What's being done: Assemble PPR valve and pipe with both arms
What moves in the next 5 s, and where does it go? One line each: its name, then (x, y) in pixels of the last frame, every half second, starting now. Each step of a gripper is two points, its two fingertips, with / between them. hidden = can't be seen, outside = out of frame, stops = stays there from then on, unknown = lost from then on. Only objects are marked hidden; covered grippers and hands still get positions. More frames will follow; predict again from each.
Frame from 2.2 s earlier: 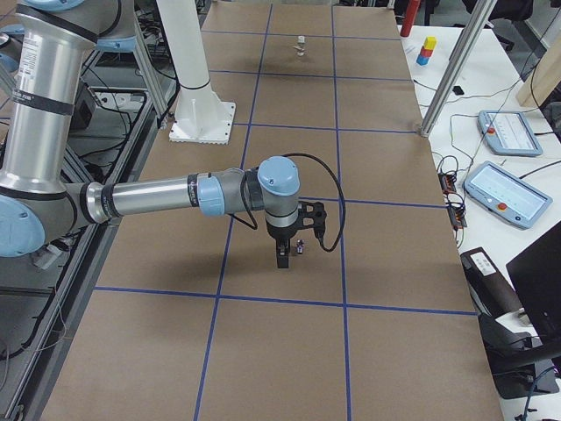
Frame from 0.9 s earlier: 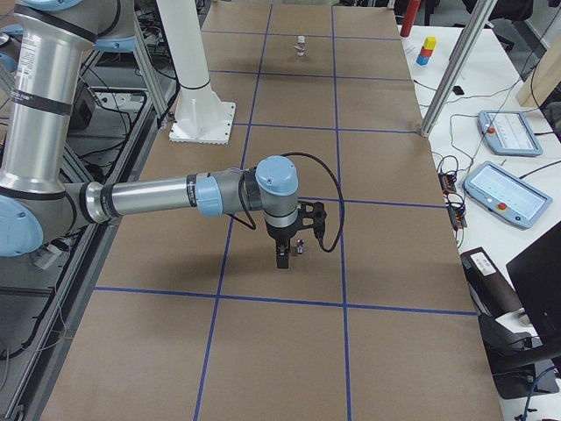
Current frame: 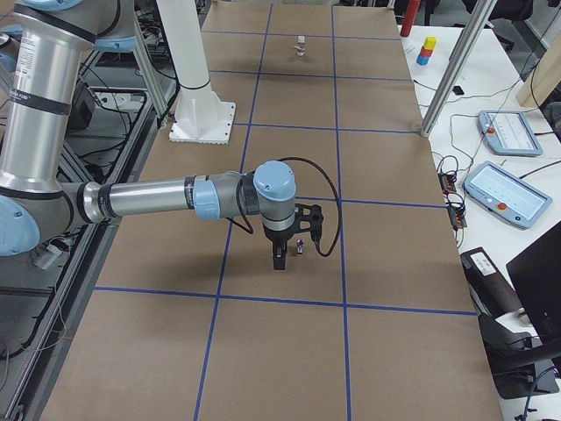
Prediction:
white PPR valve: (301, 46) (301, 46) (301, 46) (301, 46) (301, 46) (301, 46) (301, 46) (301, 46) (304, 47) (311, 51) (319, 66)
robot's left gripper: outside outside outside (311, 12)/(310, 19) (306, 29)/(304, 38) (304, 32)/(303, 41) (303, 33)/(302, 42) (303, 35)/(302, 42) (302, 38)/(301, 42) (308, 40)/(308, 43) (318, 54)/(319, 58)
robot's right gripper: (282, 236)/(282, 265) (281, 231)/(280, 260) (281, 230)/(281, 259) (282, 230)/(281, 259) (282, 229)/(282, 258) (283, 228)/(283, 256) stops

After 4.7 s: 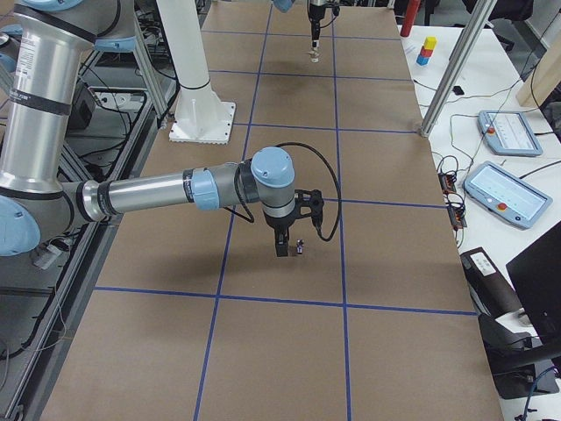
white PPR valve: (315, 53) (322, 79) (326, 97) (326, 111) (325, 116) (323, 118) stops
robot's left gripper: (315, 44)/(316, 47) (321, 69)/(322, 72) (329, 91)/(330, 96) (328, 103)/(329, 108) (324, 108)/(325, 113) (322, 110)/(323, 115) (322, 111)/(323, 116) (321, 110)/(323, 117) (324, 99)/(327, 111) (319, 71)/(322, 80) (316, 42)/(315, 51)
robot's right gripper: (284, 223)/(285, 252) (285, 224)/(285, 253) (285, 224)/(285, 253) (284, 224)/(285, 253) (284, 224)/(284, 253) (284, 224)/(284, 252) (284, 224)/(284, 252) (285, 224)/(285, 252) (287, 232)/(288, 260) (292, 234)/(295, 261) (307, 221)/(310, 245)

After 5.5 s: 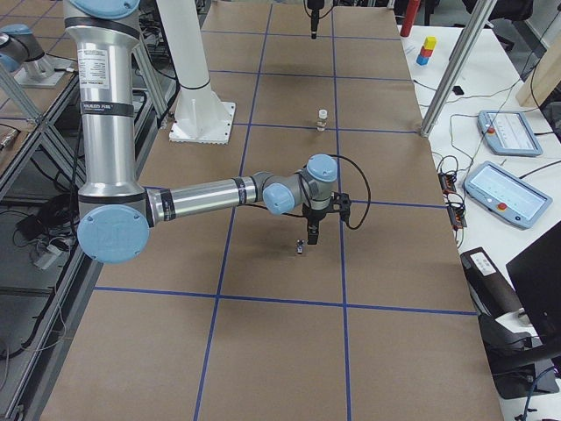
small metal pipe fitting: (300, 247) (300, 247) (300, 247) (300, 247) (300, 245) (304, 236) (307, 227) (316, 190) (324, 141) (320, 114) (319, 103)
robot's left gripper: (317, 30)/(315, 38) (317, 30)/(315, 38) (316, 30)/(315, 39) (316, 30)/(314, 38) (316, 29)/(314, 38) (316, 29)/(314, 38) (316, 30)/(314, 38) (316, 27)/(314, 36) (319, 19)/(316, 29) (321, 10)/(316, 20) (321, 9)/(316, 18)
robot's right gripper: (311, 221)/(311, 243) (308, 229)/(308, 250) (305, 232)/(305, 250) (302, 235)/(301, 253) (301, 235)/(301, 252) (301, 238)/(301, 248) (302, 234)/(302, 241) (323, 181)/(323, 188) (324, 122)/(323, 127) (323, 97)/(322, 101) (321, 97)/(320, 101)

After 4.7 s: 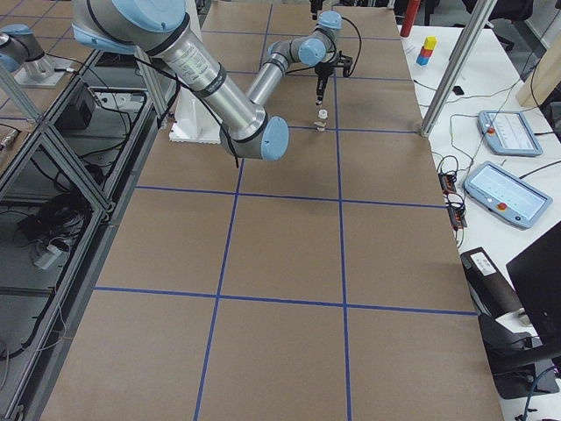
robot's right gripper: (321, 96)/(320, 100) (321, 98)/(320, 102) (322, 100)/(321, 104) (324, 101)/(323, 105) (325, 101)/(324, 105) (324, 102)/(323, 106) (324, 103)/(323, 107) (324, 105)/(323, 109) stops

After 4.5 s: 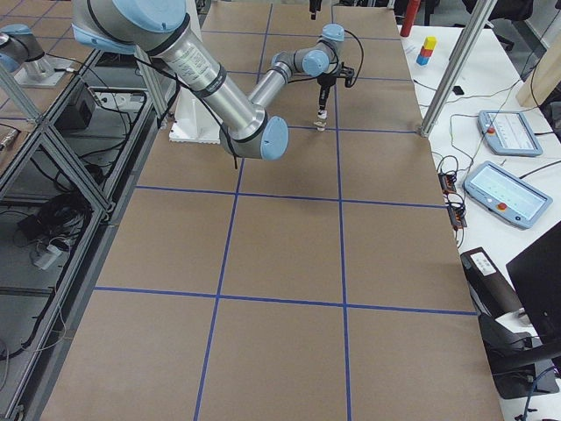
robot's left gripper: (320, 10)/(315, 19) (320, 10)/(315, 19) (319, 10)/(314, 18) (318, 9)/(314, 17) (318, 7)/(313, 15) outside/(316, 4) outside outside outside outside outside
robot's right gripper: (323, 106)/(322, 110) (323, 106)/(322, 112) (326, 100)/(323, 110) (324, 108)/(321, 123) (320, 162)/(321, 180) (314, 221)/(316, 245) (317, 234)/(319, 261) (317, 236)/(320, 263) (314, 239)/(317, 266) (311, 238)/(314, 265) (308, 239)/(310, 267)

